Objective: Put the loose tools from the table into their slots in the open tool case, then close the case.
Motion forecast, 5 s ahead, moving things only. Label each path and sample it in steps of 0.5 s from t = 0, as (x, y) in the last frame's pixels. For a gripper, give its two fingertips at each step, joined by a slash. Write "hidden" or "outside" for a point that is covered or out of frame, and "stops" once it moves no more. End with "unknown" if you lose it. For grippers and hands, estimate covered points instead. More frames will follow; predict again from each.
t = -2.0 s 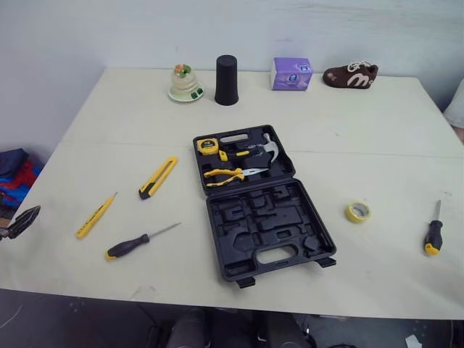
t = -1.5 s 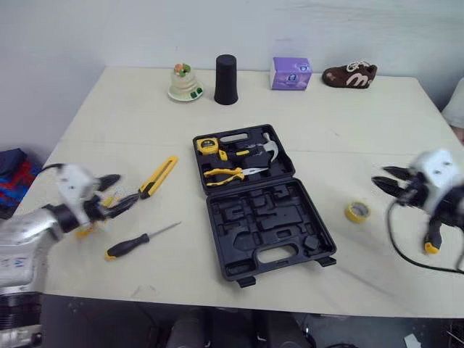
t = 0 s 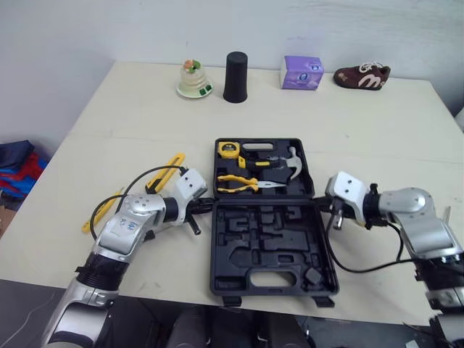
black tool case: (269, 217) (273, 223) (273, 225) (270, 226) (264, 225) (264, 225) (265, 226) (266, 226) (267, 226) (271, 226) (271, 226)
black and yellow flathead screwdriver: (146, 239) (146, 239) (144, 239) (140, 241) (134, 245) (133, 245) (133, 245) (135, 244) (143, 236) (215, 204) (233, 208)
black and yellow Phillips screwdriver: (444, 238) hidden hidden (435, 234) (427, 229) (428, 229) (431, 231) hidden hidden hidden hidden
yellow voltage tester pen: (102, 212) (102, 212) (101, 213) (97, 215) (89, 220) (88, 221) (90, 220) (91, 220) hidden (99, 215) (99, 215)
yellow utility knife: (165, 173) (165, 173) (164, 175) (160, 177) (153, 180) (153, 179) (154, 179) (154, 179) (156, 178) hidden hidden
yellow tape roll: (366, 216) hidden hidden (360, 213) (352, 210) (353, 210) (355, 212) (355, 212) (355, 212) (360, 213) (360, 213)
left gripper: (218, 200)/(218, 207) (224, 199)/(223, 205) (114, 183)/(134, 195) (49, 173)/(80, 189) outside (60, 204)/(85, 219) (124, 204)/(141, 228) (115, 230)/(123, 261) (132, 233)/(135, 249) (207, 199)/(207, 214) (225, 203)/(224, 215)
right gripper: (311, 200)/(313, 206) (320, 210)/(321, 216) (410, 205)/(403, 225) (463, 202)/(452, 231) outside (417, 170)/(388, 204) (366, 176)/(347, 217) (334, 191)/(324, 238) (331, 202)/(322, 247) (356, 210)/(346, 252) (360, 216)/(347, 258)

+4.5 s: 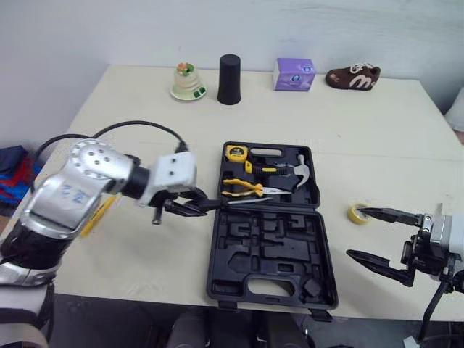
black and yellow flathead screwdriver: (215, 204) (233, 208) (251, 212) (254, 215) (253, 216) (252, 219) stops
left gripper: (207, 199)/(207, 214) (225, 203)/(224, 215) (242, 207)/(241, 216) (251, 210)/(248, 217) (257, 212)/(254, 218) (261, 215)/(257, 220) (220, 212)/(222, 220) (112, 201)/(133, 214) (24, 210)/(54, 224) (46, 194)/(75, 210) (154, 188)/(171, 220)
right gripper: (356, 210)/(346, 252) (360, 216)/(347, 258) (364, 223)/(348, 264) (365, 224)/(347, 264) (365, 223)/(346, 263) (364, 223)/(345, 261) (362, 223)/(344, 261) outside outside outside (444, 228)/(421, 225)

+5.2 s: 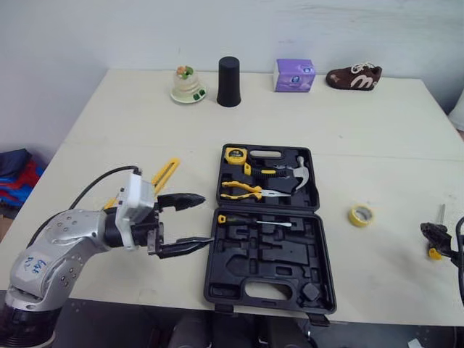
black tool case: (269, 229) (267, 228) (266, 228) (265, 227) (264, 227) (263, 226) (263, 226) (263, 225) (262, 224) (258, 224) (257, 224)
black and yellow flathead screwdriver: (251, 221) (249, 221) (248, 221) (246, 220) (245, 220) (244, 220) (245, 219) (245, 218) (244, 218) (240, 219) (240, 219)
black and yellow Phillips screwdriver: (438, 237) (399, 220) (361, 204) (329, 206) (301, 221) (279, 233) (278, 233) (278, 232) (277, 233) (273, 232) (272, 232)
yellow voltage tester pen: (97, 217) (95, 218) (93, 220) (91, 221) (89, 221) (87, 222) (88, 221) (89, 221) (86, 221) (81, 226) (82, 226)
yellow utility knife: (160, 179) (158, 179) (156, 179) (154, 179) (152, 180) (151, 180) (151, 180) (152, 179) (151, 180) (145, 182) (145, 182)
yellow tape roll: (360, 215) (358, 214) (356, 214) (354, 212) (352, 211) (351, 210) (352, 210) (352, 210) (351, 209) (346, 208) (346, 208)
left gripper: (205, 199)/(215, 239) (209, 200)/(216, 243) (214, 202)/(218, 246) (214, 207)/(217, 250) (211, 213)/(215, 256) (208, 218)/(212, 260) (206, 217)/(211, 259) (204, 216)/(209, 257) (116, 213)/(134, 242) (17, 229)/(49, 246) (35, 225)/(65, 239)
right gripper: (444, 228)/(421, 225) (407, 215)/(392, 220) (369, 203)/(362, 215) (338, 206)/(334, 219) (310, 219)/(308, 230) (287, 229)/(285, 239) (281, 230)/(281, 239) (276, 231)/(276, 239) (374, 212)/(357, 236) outside (389, 182)/(366, 212)

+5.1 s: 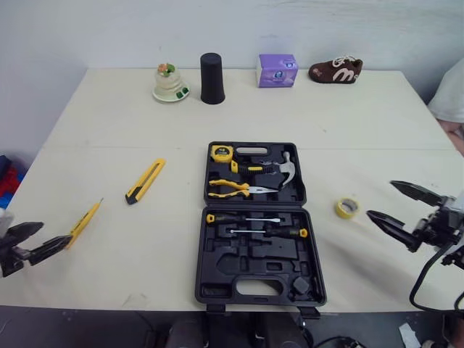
yellow voltage tester pen: (82, 225) (84, 224) (92, 220) (156, 207) (216, 217) (237, 236) (238, 238) (239, 239) stops
left gripper: (44, 223)/(72, 236) (75, 214)/(104, 224) (91, 213)/(106, 219) (154, 201)/(157, 211) (214, 213)/(215, 225) (238, 233)/(239, 243) (240, 232)/(243, 248) (246, 223)/(248, 244) (250, 227)/(248, 237) (243, 224)/(246, 231) (230, 207)/(242, 220)
right gripper: (389, 182)/(366, 212) (327, 179)/(313, 221) (315, 184)/(303, 229) (329, 193)/(317, 237) (340, 203)/(325, 246) (342, 210)/(325, 253) (341, 212)/(324, 254) (336, 208)/(319, 251) (332, 207)/(316, 249) (352, 210)/(335, 249) (389, 215)/(367, 249)

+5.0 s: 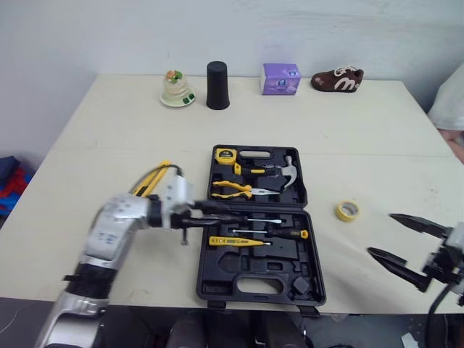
yellow utility knife: (151, 181) (148, 183) (146, 184) (144, 185) (150, 182) (171, 176) (240, 234) (257, 260) (257, 263) stops
left gripper: (230, 207)/(242, 220) (57, 194)/(88, 212) (19, 207)/(52, 220) (103, 180)/(129, 194) (145, 175)/(165, 188) (168, 171)/(178, 183) (235, 224)/(234, 245) (253, 252)/(254, 270) (254, 251)/(257, 278) (267, 252)/(266, 262) (267, 256)/(265, 262)
right gripper: (389, 215)/(367, 249) outside outside (412, 180)/(379, 204) (339, 173)/(317, 213) (342, 187)/(322, 228) (347, 227)/(333, 271) (353, 248)/(339, 295) (354, 244)/(338, 291) (353, 240)/(337, 286) (359, 236)/(341, 279)

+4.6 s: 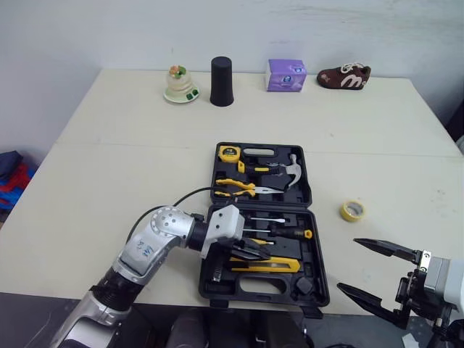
yellow tape roll: (352, 211) (351, 212) (351, 213) (352, 213) (350, 211) (348, 209) (349, 209) (348, 209) (333, 221) (313, 259) (306, 281)
left gripper: (270, 252)/(268, 258) (266, 257)/(265, 263) (260, 243)/(260, 256) (137, 202)/(157, 221) (133, 183)/(154, 207) (171, 172)/(187, 204) (217, 182)/(226, 221) (222, 189)/(231, 228) (224, 200)/(229, 245) (230, 225)/(226, 276) (232, 233)/(225, 284)
right gripper: (353, 239)/(337, 285) (361, 236)/(342, 278) (390, 226)/(362, 260) outside outside (406, 207)/(385, 233) (351, 202)/(345, 233) (346, 206)/(341, 230) (335, 221)/(333, 233) (315, 257)/(316, 272) (306, 278)/(310, 295)

